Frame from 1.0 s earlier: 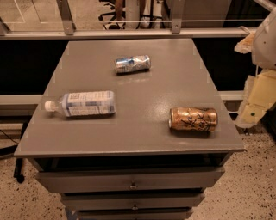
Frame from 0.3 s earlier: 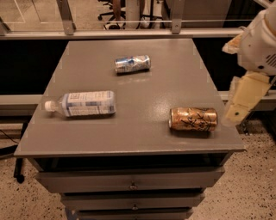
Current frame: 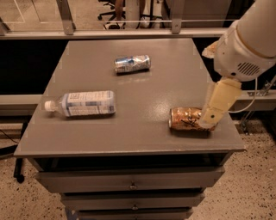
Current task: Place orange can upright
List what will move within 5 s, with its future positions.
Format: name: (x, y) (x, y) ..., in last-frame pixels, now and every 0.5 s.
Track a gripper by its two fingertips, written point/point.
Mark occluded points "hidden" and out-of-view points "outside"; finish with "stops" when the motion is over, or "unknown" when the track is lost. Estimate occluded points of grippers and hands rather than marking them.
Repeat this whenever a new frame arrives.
orange soda can: (193, 119) (193, 119) (193, 119) (193, 119) (193, 119) (193, 120) (194, 121) (193, 116) (192, 107) (189, 94) (183, 81)
robot gripper: (206, 125)/(204, 53) (189, 134)/(188, 67) (188, 144)/(185, 80) (188, 148)/(184, 85) (188, 151)/(183, 91) (184, 143)/(180, 100) (180, 135)/(178, 109) (180, 130)/(177, 104) (178, 122)/(175, 95) (173, 106)/(171, 81) (168, 90)/(168, 66)

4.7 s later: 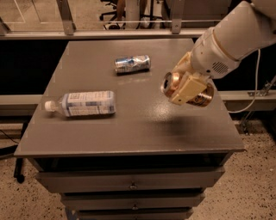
orange soda can: (188, 89) (181, 76) (175, 63) (176, 66) (175, 67) (173, 69) (174, 77) (176, 84) (176, 91) (177, 96) (178, 100)
robot gripper: (172, 101)/(170, 76) (166, 85)/(167, 61) (161, 70)/(164, 45) (163, 70)/(168, 47) (164, 69)/(169, 48) (164, 71)/(169, 51) (165, 78)/(170, 59) (167, 86)/(172, 67) (168, 93)/(172, 74) (169, 98)/(173, 79) (170, 101)/(174, 82)

